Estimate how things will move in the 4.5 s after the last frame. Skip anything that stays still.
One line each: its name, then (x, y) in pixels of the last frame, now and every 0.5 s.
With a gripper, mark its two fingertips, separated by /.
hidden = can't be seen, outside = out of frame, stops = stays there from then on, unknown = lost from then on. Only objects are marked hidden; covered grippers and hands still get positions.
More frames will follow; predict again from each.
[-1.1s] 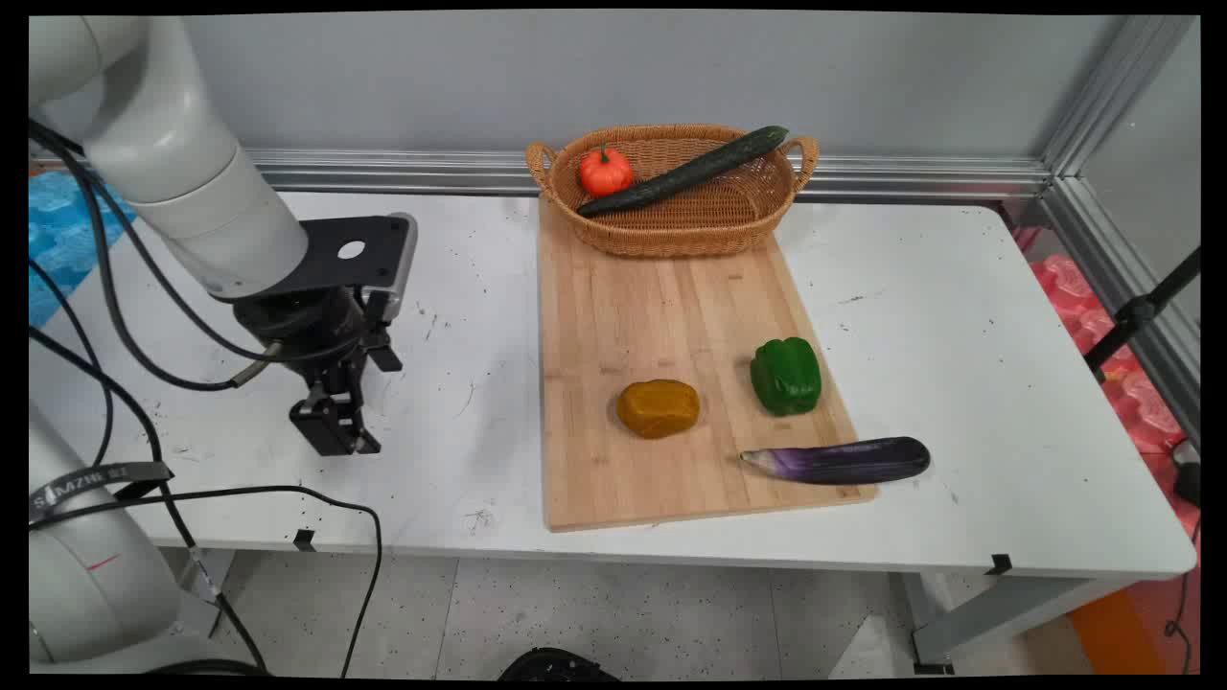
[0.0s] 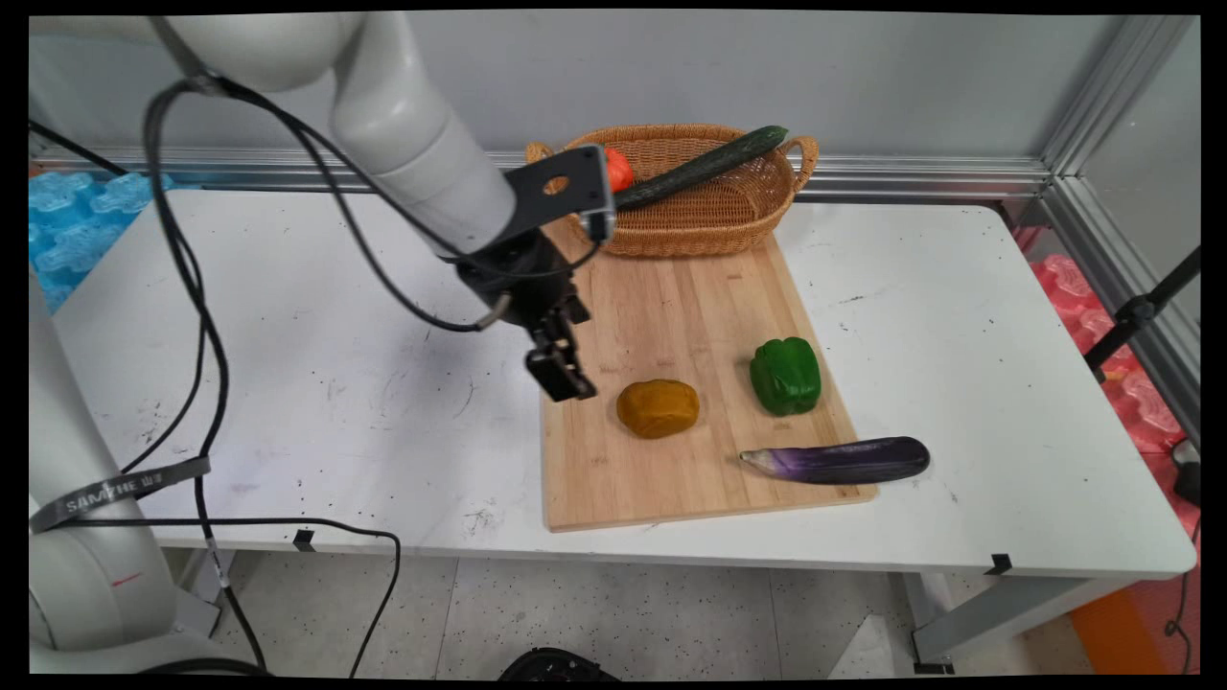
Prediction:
yellow-brown potato: (658, 408) (658, 408) (658, 408) (660, 406) (676, 380) (703, 309) (722, 243) (728, 219) (735, 195) (738, 182)
robot gripper: (581, 395)/(581, 318) (612, 409)/(608, 335) (643, 424)/(636, 351) (667, 429)/(658, 367) (685, 399)/(676, 357) (714, 326)/(703, 289) (732, 261)/(720, 225) (735, 236)/(724, 203) (738, 212)/(728, 180) (740, 199)/(730, 169)

